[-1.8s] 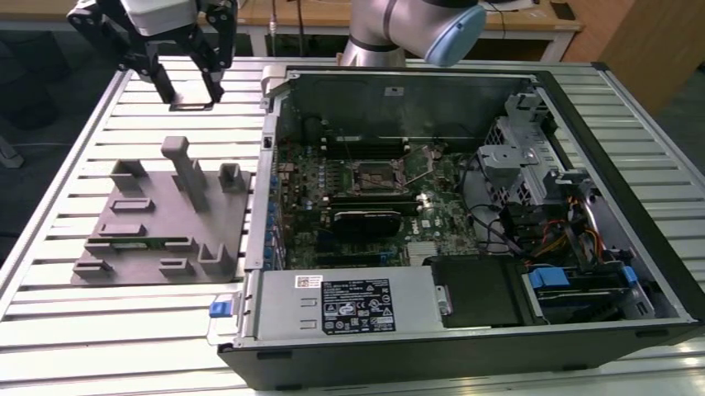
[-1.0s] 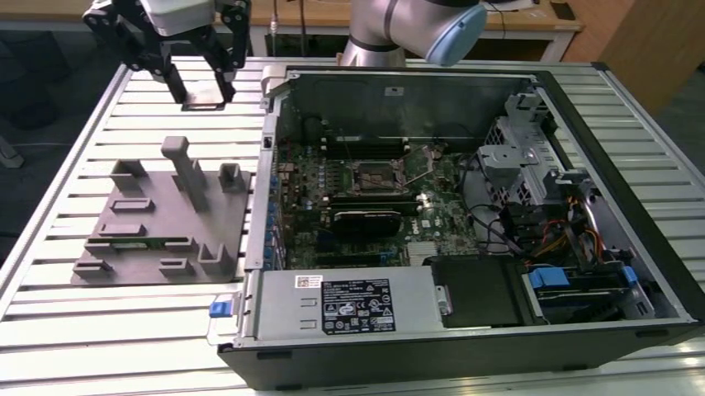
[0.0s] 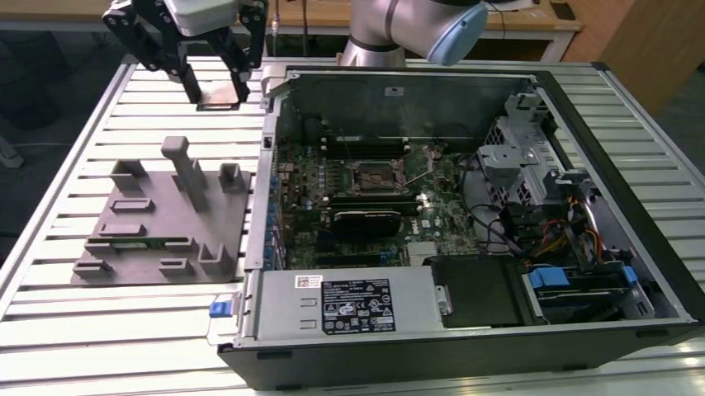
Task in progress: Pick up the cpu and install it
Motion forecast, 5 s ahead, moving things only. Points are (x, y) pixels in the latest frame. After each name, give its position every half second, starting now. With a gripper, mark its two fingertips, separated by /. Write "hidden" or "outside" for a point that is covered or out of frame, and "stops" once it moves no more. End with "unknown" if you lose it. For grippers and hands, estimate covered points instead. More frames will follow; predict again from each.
square silver CPU: (217, 95) (224, 94) (231, 93) (238, 93) (246, 93) (252, 93) (257, 93) (261, 93) (267, 94) (272, 96) (284, 100)
gripper: (242, 97)/(202, 98) (249, 97)/(209, 98) (255, 97)/(215, 98) (262, 97)/(221, 98) (268, 97)/(228, 98) (274, 97)/(234, 98) (280, 97)/(240, 98) (285, 97)/(245, 98) (288, 99)/(248, 99) (293, 101)/(254, 102) (304, 104)/(265, 105)

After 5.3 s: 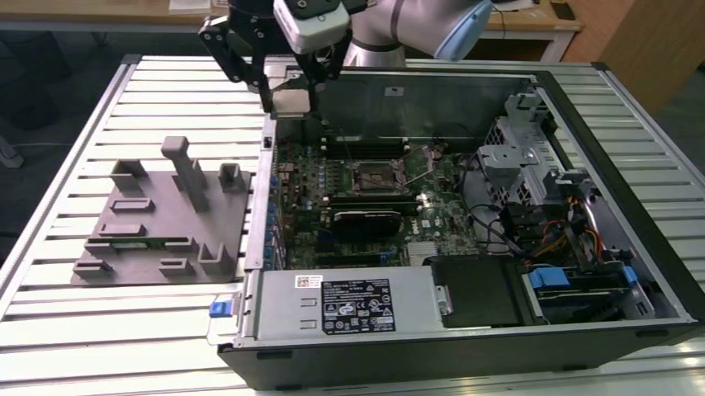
square silver CPU: (291, 102) (300, 104) (308, 107) (316, 108) (325, 110) (334, 111) (342, 113) (351, 115) (359, 117) (367, 119) (371, 123)
gripper: (310, 106)/(271, 107) (319, 109)/(281, 110) (328, 111)/(290, 112) (336, 113)/(298, 114) (344, 114)/(306, 115) (352, 116)/(314, 117) (361, 118)/(324, 119) (370, 120)/(333, 121) (377, 122)/(340, 123) (384, 124)/(348, 125) (393, 128)/(357, 128)

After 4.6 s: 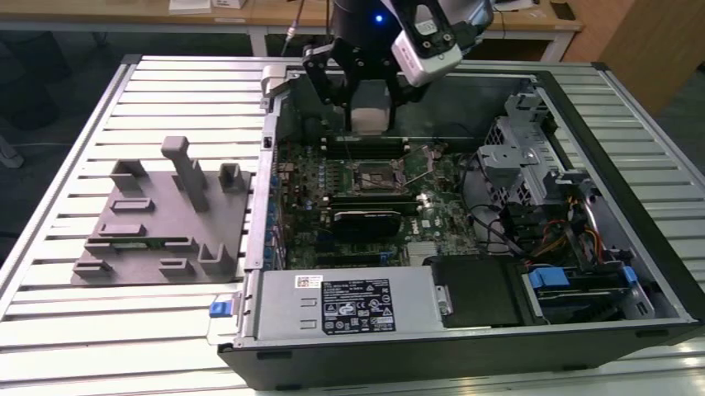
square silver CPU: (369, 120) (371, 124) (373, 129) (375, 133) (377, 138) (377, 142) (376, 146) (375, 150) (374, 154) (374, 158) (373, 161)
gripper: (386, 125)/(350, 125) (394, 129)/(359, 129) (397, 134)/(362, 135) (396, 138)/(361, 139) (394, 142)/(360, 142) (393, 146)/(360, 146) (392, 149)/(359, 150) (391, 154)/(359, 154) (390, 158)/(358, 159) (389, 162)/(358, 162) (389, 165)/(358, 166)

